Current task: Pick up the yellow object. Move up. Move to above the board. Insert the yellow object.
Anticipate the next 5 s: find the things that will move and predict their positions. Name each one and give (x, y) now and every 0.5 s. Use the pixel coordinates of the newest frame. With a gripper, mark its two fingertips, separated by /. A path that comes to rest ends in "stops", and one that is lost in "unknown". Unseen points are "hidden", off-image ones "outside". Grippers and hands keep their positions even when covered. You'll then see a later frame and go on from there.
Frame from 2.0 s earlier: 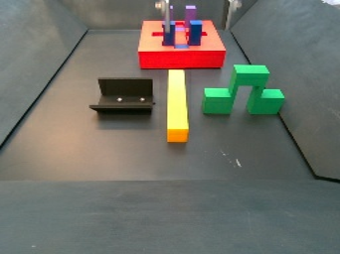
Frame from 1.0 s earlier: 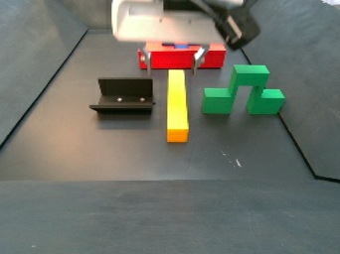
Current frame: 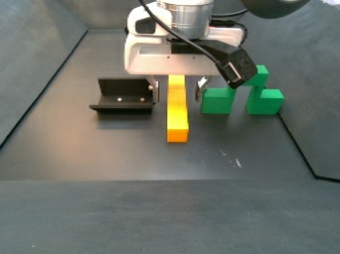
gripper: (158, 99)/(194, 99) (155, 99)/(192, 99) (152, 99)/(189, 100) (154, 105)/(190, 106) (154, 106)/(190, 107) (151, 102)/(190, 102) (149, 101)/(187, 102) (148, 100)/(186, 101) (149, 100)/(186, 101) (150, 100)/(186, 101) (160, 100)/(176, 100)

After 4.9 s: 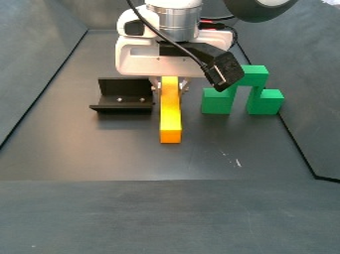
long yellow bar: (171, 105) (173, 105) (175, 103) (176, 94) (179, 55) hidden hidden hidden hidden hidden hidden
gripper: (160, 100)/(176, 100) (163, 100)/(180, 101) (163, 98)/(180, 99) (164, 94)/(181, 94) (164, 56)/(183, 57) outside outside outside outside outside outside

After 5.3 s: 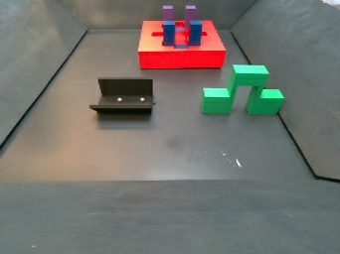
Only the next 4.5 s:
long yellow bar: hidden hidden (176, 1) (178, 4) (182, 7) (185, 8) (184, 9) (183, 12) (181, 20) (181, 27)
gripper: outside outside outside outside (172, 5)/(185, 5) (175, 6)/(188, 6) (173, 7)/(186, 6) (173, 10)/(186, 9) (172, 18)/(185, 17) (172, 26)/(184, 25)

